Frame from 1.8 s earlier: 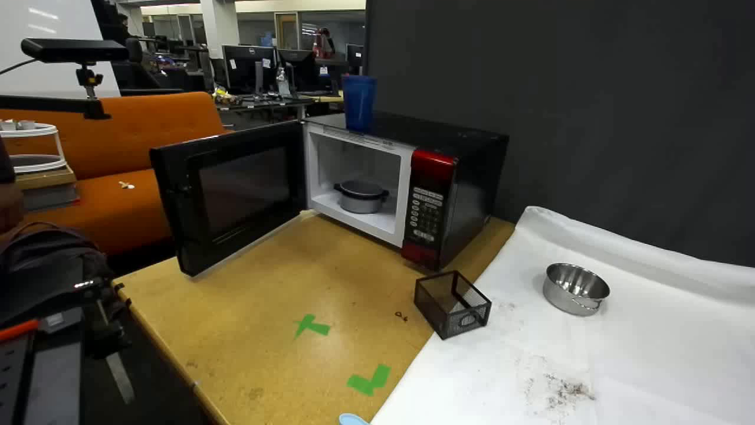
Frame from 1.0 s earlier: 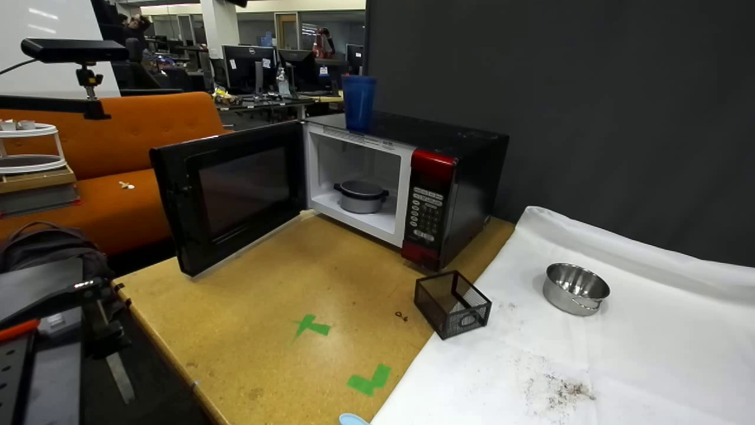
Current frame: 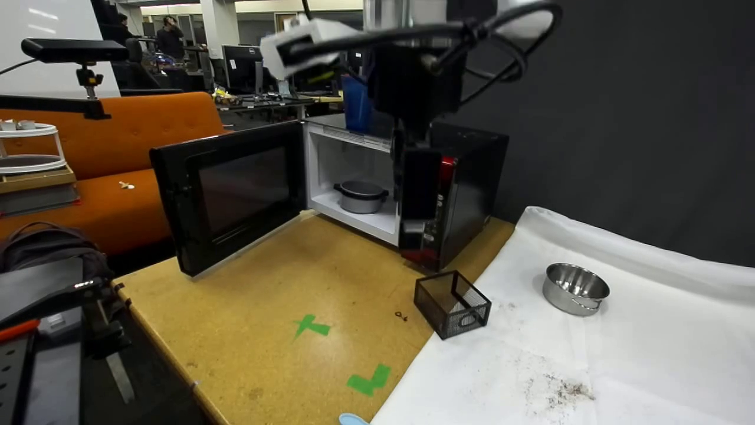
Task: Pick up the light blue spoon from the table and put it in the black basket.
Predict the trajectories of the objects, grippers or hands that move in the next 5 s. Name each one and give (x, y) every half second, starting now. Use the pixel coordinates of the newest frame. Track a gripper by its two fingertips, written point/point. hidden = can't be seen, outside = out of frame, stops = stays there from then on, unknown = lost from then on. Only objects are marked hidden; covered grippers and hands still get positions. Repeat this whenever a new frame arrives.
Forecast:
gripper: (408, 241)/(400, 198) (398, 324)/(409, 270) (381, 371)/(402, 312) (361, 390)/(383, 328) (368, 366)/(393, 314) (388, 378)/(417, 333) outside/(443, 398) outside outside outside/(416, 421) outside/(413, 408)

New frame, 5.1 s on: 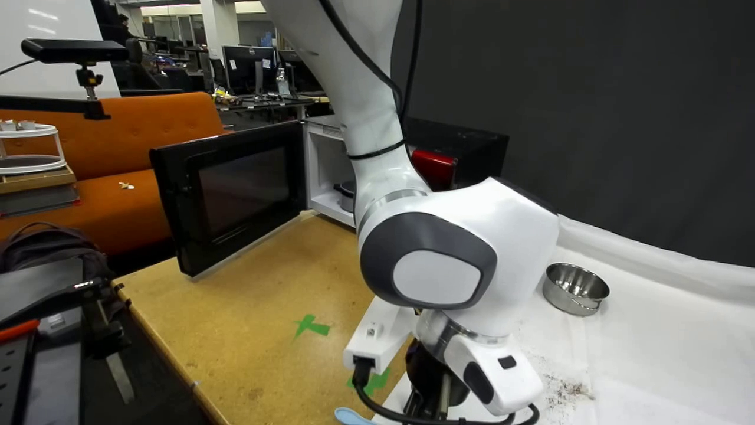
light blue spoon: (385, 424) (381, 424) (387, 424) (412, 409) (430, 358) (412, 286) (405, 265) (415, 260) (427, 260) (429, 264) (431, 267)
gripper: outside/(409, 415) outside outside (411, 424)/(412, 422) (432, 370)/(433, 368) (414, 294)/(414, 293) (397, 266)/(398, 264) (421, 270)/(422, 269) (423, 265)/(424, 264) (423, 265)/(425, 264) (454, 300)/(456, 300)

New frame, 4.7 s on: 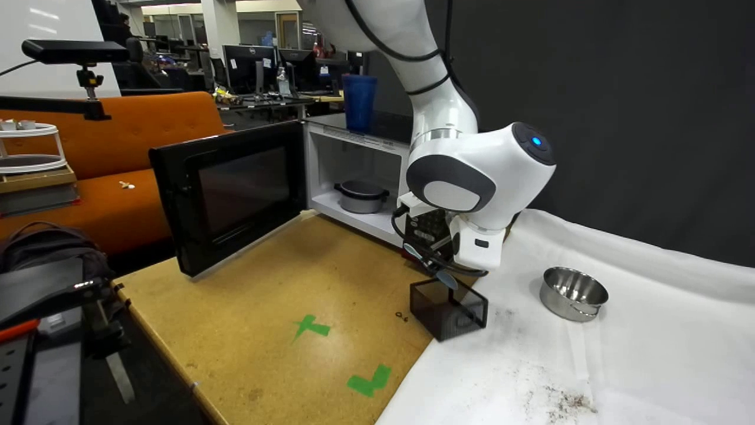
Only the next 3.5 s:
light blue spoon: (431, 266) (431, 267) (432, 269) (434, 275) (437, 296) (445, 310) (453, 323) (461, 336)
black mesh basket: (448, 308) (455, 319) (462, 329) (467, 338) stops
gripper: (429, 273)/(430, 272) (464, 321)/(466, 319) (439, 303)/(440, 302) (430, 282)/(431, 281) (432, 305)/(434, 303) (438, 309)/(458, 296) (441, 321)/(477, 304) (430, 328)/(473, 313)

